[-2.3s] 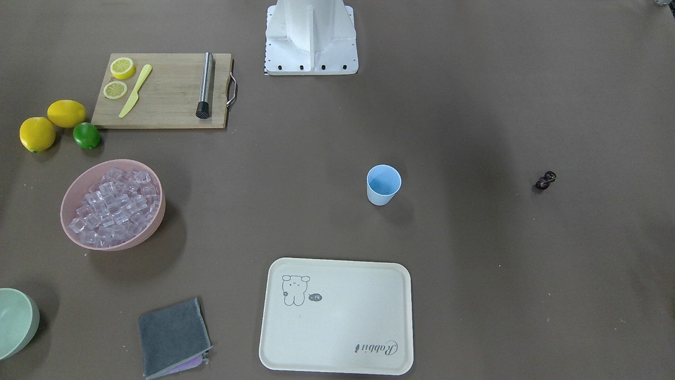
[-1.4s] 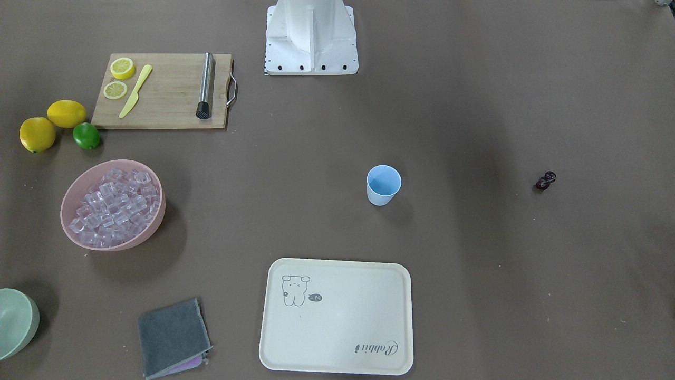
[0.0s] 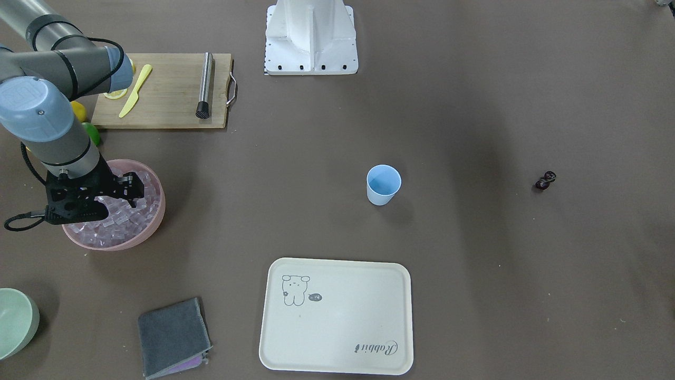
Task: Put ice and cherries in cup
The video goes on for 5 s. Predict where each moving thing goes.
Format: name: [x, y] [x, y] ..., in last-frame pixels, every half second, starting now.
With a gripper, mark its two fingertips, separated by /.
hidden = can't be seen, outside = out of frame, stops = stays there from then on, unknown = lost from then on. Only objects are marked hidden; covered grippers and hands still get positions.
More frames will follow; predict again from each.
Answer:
clear ice cube: [123, 217] [123, 217] [125, 218] [126, 218] [127, 218] [127, 218] [127, 218] [126, 218] [123, 220] [210, 204] [314, 185]
robot's right gripper: [133, 204]/[88, 208] [132, 204]/[91, 208] [127, 206]/[100, 208] [119, 210]/[112, 210] [122, 212]/[109, 213] [138, 213]/[95, 215] [141, 214]/[100, 217] [132, 218]/[119, 219] [132, 221]/[120, 222] [187, 214]/[174, 214] [319, 186]/[307, 184]

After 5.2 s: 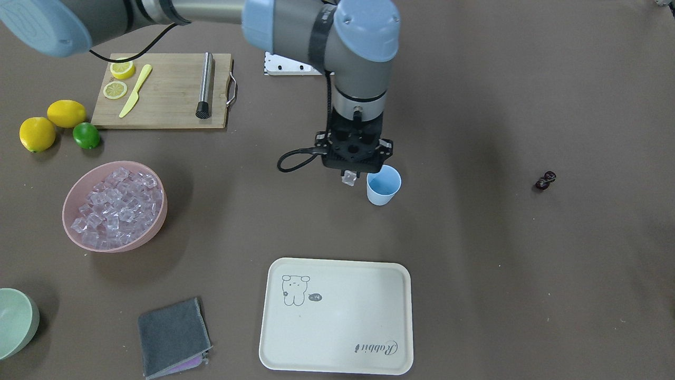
clear ice cube: [349, 178] [365, 183] [381, 187] stops
clear ice cube: [127, 216] [127, 216] [127, 216] [127, 216] [127, 216] [127, 216] [127, 217] [128, 221] [129, 225] [186, 215] [286, 194]
robot's right gripper: [355, 175]/[343, 174] [387, 173]/[376, 172] [392, 169]/[360, 167] [297, 193]/[254, 193] [134, 223]/[85, 228] [124, 221]/[76, 226] [143, 218]/[102, 221] [135, 222]/[111, 224] [130, 226]/[119, 227] [197, 220]/[186, 221] [335, 196]/[325, 195]

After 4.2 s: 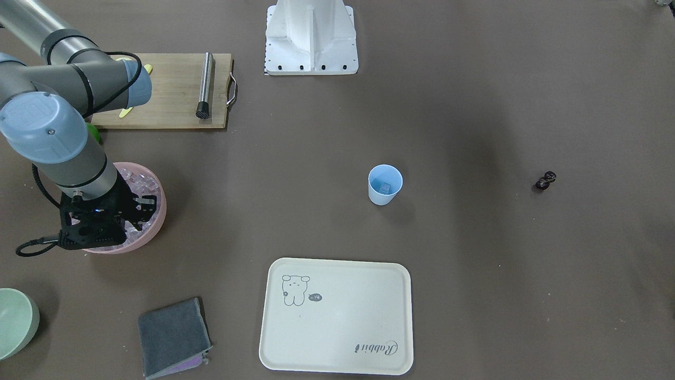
clear ice cube: [130, 227] [229, 206] [329, 185] [378, 179] [384, 185] stops
robot's right gripper: [139, 226]/[128, 228] [260, 212]/[250, 212] [364, 184]/[354, 182] [384, 177]/[374, 176] [396, 179]/[368, 178] [287, 187]/[245, 187] [133, 198]/[86, 199] [114, 198]/[67, 200] [120, 196]/[82, 198] [128, 193]/[97, 195] [123, 194]/[108, 195]

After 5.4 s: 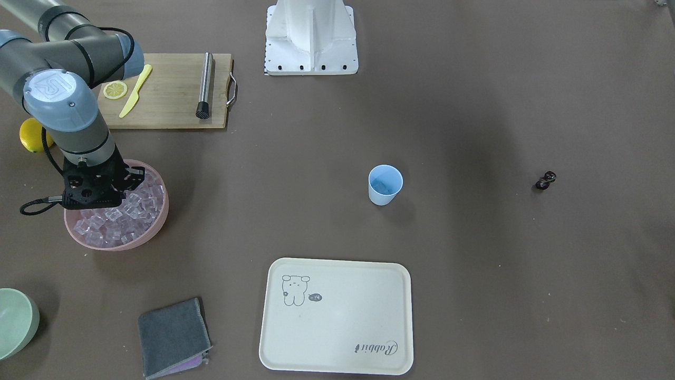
clear ice cube: hidden hidden hidden [110, 197] [110, 197] hidden hidden [131, 205] hidden hidden hidden
robot's right gripper: [123, 195]/[113, 195] [125, 197]/[112, 198] [112, 199]/[97, 201] [104, 200]/[89, 202] [110, 199]/[88, 202] [109, 200]/[92, 202] [108, 200]/[96, 202] [119, 203]/[105, 205] [234, 207]/[221, 207] [349, 192]/[337, 191] [385, 179]/[374, 179]

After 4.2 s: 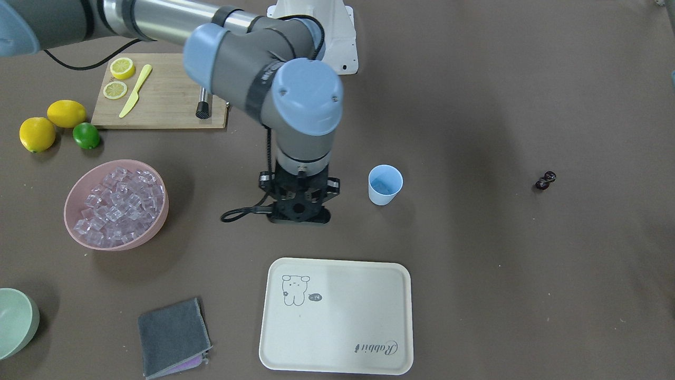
pair of dark cherries: [545, 180] [545, 180] [545, 180] [545, 180] [545, 180] [545, 180] [545, 180] [545, 180] [545, 182] [530, 184] [477, 190]
robot's left gripper: outside outside outside outside/[656, 217] [600, 220]/[559, 215] [559, 201]/[524, 192] [563, 189]/[533, 181] [561, 187]/[533, 180] [548, 186]/[539, 184] [543, 192]/[534, 190] [520, 226]/[510, 224]
robot's right gripper: [297, 206]/[284, 205] [372, 182]/[360, 182] [389, 179]/[377, 179] [397, 171]/[364, 173] [300, 182]/[257, 185] [106, 203]/[56, 207] outside outside outside stops

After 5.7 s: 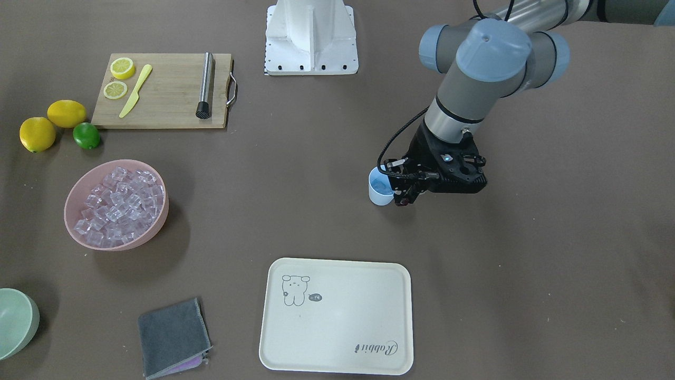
pair of dark cherries: [403, 197] [398, 195] [392, 192] [387, 189] stops
robot's left gripper: [408, 201]/[397, 200] [396, 193]/[385, 192] [395, 191]/[384, 191] [392, 192]/[381, 191] [393, 185]/[382, 184] [394, 181]/[381, 181] [415, 177]/[376, 175] [497, 187]/[456, 183] [650, 204]/[606, 197] outside outside

